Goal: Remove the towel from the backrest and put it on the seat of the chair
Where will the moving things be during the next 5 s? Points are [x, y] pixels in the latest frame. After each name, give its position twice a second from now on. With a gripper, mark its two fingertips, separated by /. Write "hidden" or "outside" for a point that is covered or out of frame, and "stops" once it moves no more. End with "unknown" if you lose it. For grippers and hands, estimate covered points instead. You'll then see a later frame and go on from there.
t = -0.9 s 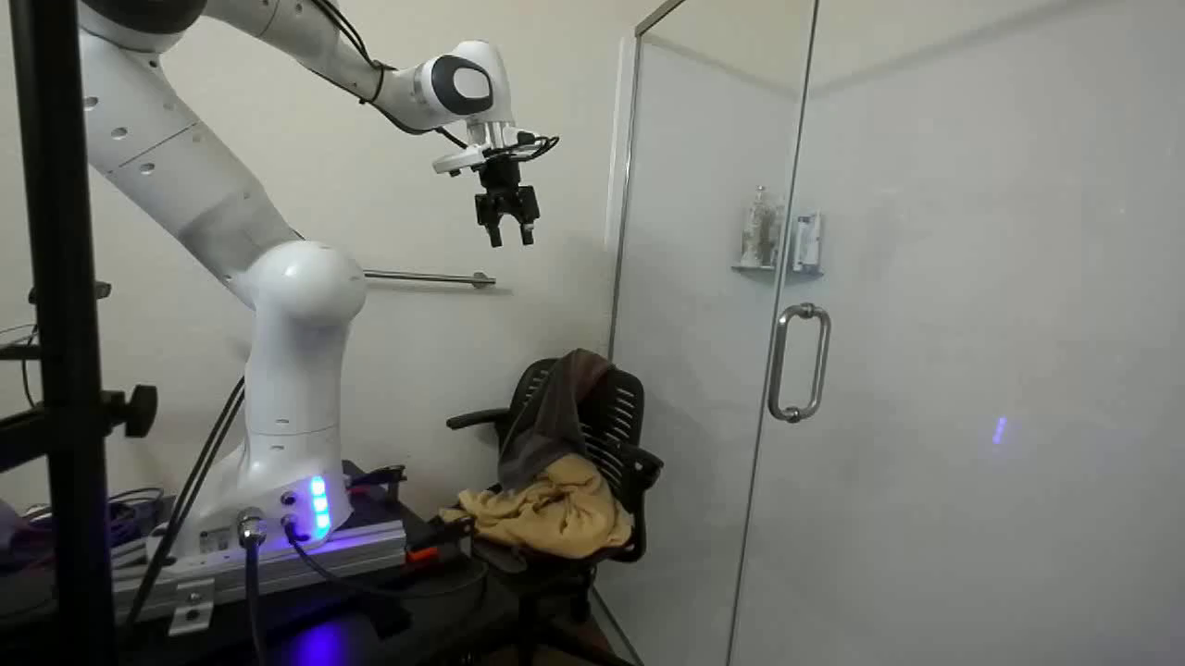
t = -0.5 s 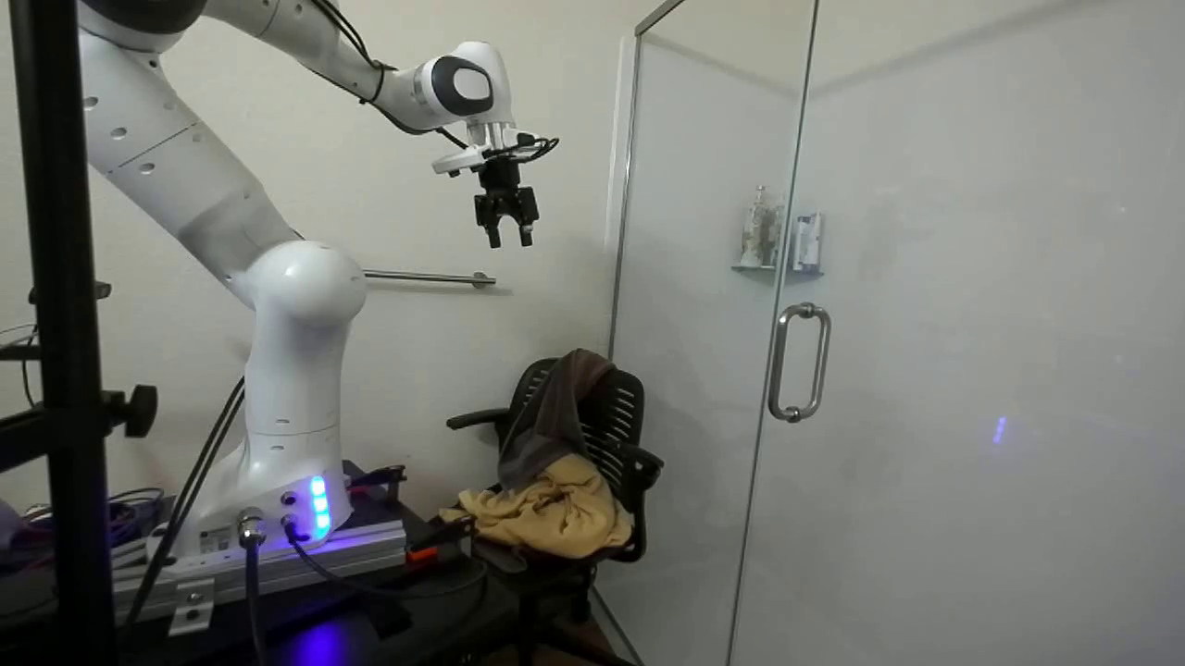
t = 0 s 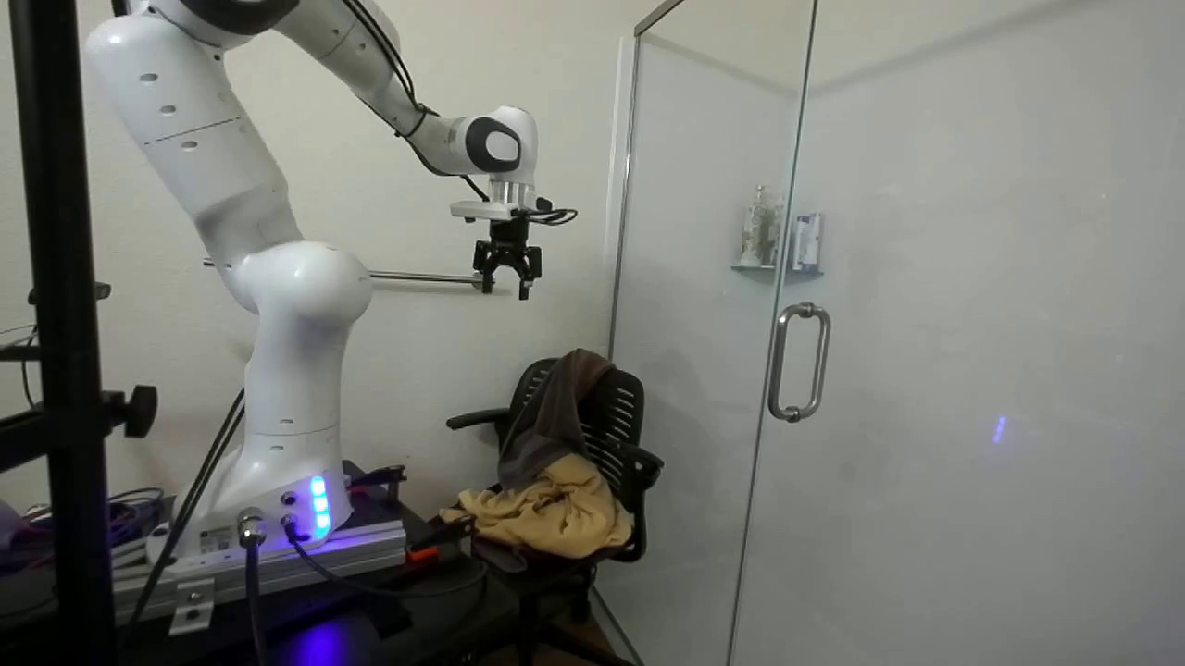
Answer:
gripper: [524, 297]/[490, 291] [574, 308]/[542, 305] [572, 307]/[540, 304] [582, 330]/[550, 325] [579, 332]/[548, 326] [582, 331]/[552, 324] [575, 357]/[547, 346] [569, 360]/[542, 349] [589, 370]/[562, 360] [580, 378]/[553, 370] [578, 379]/[565, 376]

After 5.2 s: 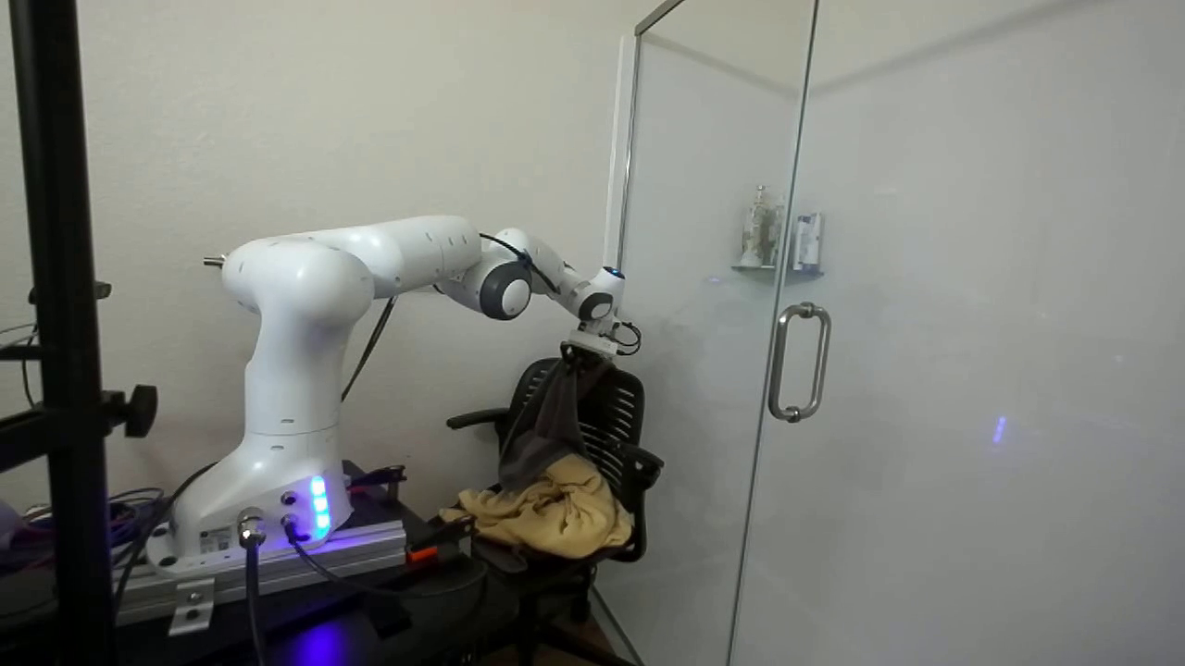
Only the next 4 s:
dark grey towel: [552, 420] [548, 408] [550, 373] [552, 336] [498, 318] [466, 332] [472, 374] [485, 384] [567, 383]
gripper: [576, 378]/[569, 376] [569, 354]/[567, 353] [569, 312]/[567, 311] [549, 278]/[548, 278] [505, 253]/[505, 252] [475, 255]/[476, 254] [482, 293]/[482, 293] [493, 304]/[494, 305] [567, 304]/[568, 304]

